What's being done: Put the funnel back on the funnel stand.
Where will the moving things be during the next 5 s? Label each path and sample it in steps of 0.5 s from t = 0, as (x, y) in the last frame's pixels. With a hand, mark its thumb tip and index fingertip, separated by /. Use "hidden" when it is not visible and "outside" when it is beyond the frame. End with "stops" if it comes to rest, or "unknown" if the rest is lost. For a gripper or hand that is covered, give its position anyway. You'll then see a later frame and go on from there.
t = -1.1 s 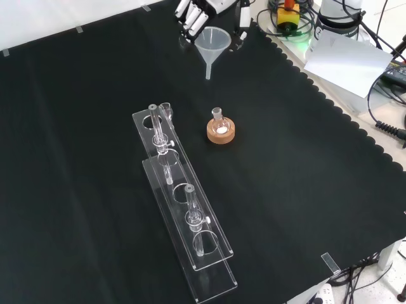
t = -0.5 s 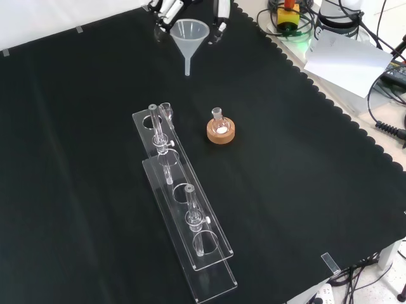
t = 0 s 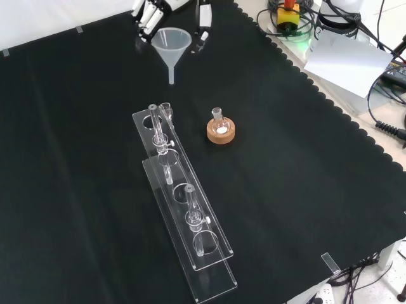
translucent plastic funnel: (171, 48) (161, 61) (153, 72) (151, 78) (149, 84) (149, 91) (148, 97) (148, 103) (151, 112) stops
white five-fingered robot hand: (193, 51)/(141, 49) (183, 64)/(131, 63) (175, 75)/(122, 76) (173, 81)/(120, 83) (171, 87)/(118, 90) (171, 95)/(118, 99) (171, 100)/(117, 105) (174, 102)/(118, 108) (179, 97)/(120, 102) (193, 78)/(132, 78) (218, 49)/(160, 42)

